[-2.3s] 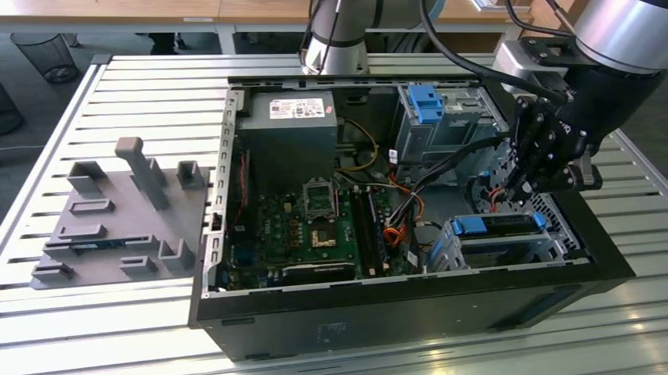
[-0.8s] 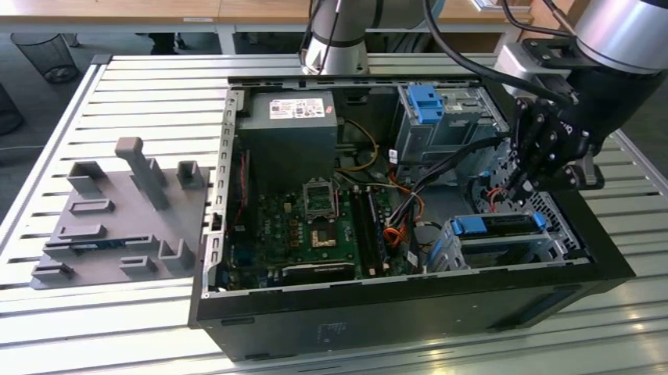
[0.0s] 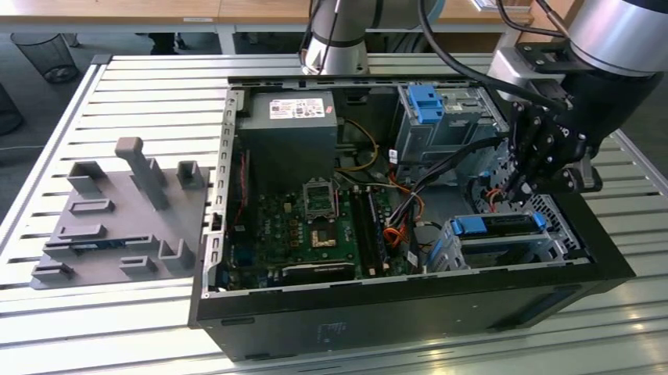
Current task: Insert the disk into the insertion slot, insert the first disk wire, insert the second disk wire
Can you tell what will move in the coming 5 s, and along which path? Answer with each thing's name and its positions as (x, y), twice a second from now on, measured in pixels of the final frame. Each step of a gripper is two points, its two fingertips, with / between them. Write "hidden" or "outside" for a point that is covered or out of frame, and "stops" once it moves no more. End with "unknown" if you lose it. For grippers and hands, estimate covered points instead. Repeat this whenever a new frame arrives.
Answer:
gripper: (513, 193)/(516, 198) (515, 198)/(518, 203) (517, 199)/(520, 204) (517, 199)/(520, 205) (516, 203)/(519, 208) (519, 206)/(521, 211) (519, 206)/(522, 211) (517, 209)/(520, 214) stops

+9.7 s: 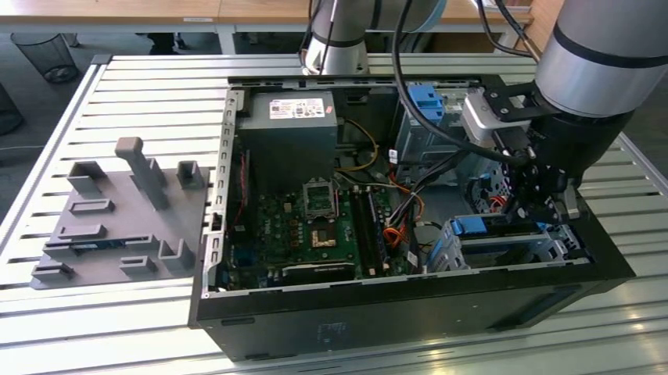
gripper: (513, 215)/(515, 220) (512, 216)/(515, 221) (512, 214)/(515, 220) (514, 209)/(520, 219) (518, 210)/(518, 210) (517, 210)/(518, 210) (518, 209)/(518, 210) (518, 209)/(518, 209) (519, 207)/(520, 208) (522, 204)/(522, 204) (524, 200)/(524, 200)

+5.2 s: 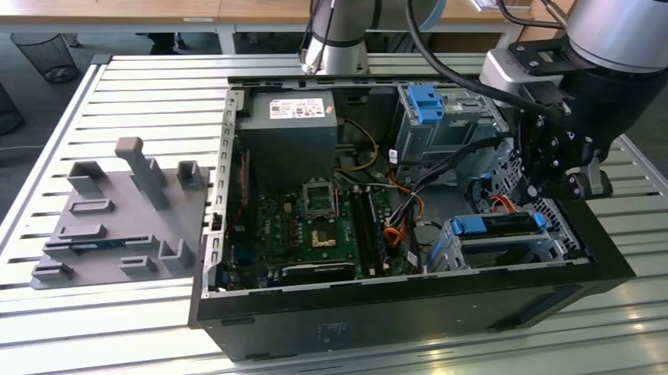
gripper: (523, 200)/(523, 200) (509, 200)/(510, 201) (504, 198)/(504, 198) (498, 191)/(499, 191) (491, 187)/(491, 187) (488, 181)/(488, 181) (486, 178)/(486, 178) (482, 173)/(485, 179) (479, 169)/(485, 181) (477, 170)/(484, 184) (477, 175)/(484, 188)

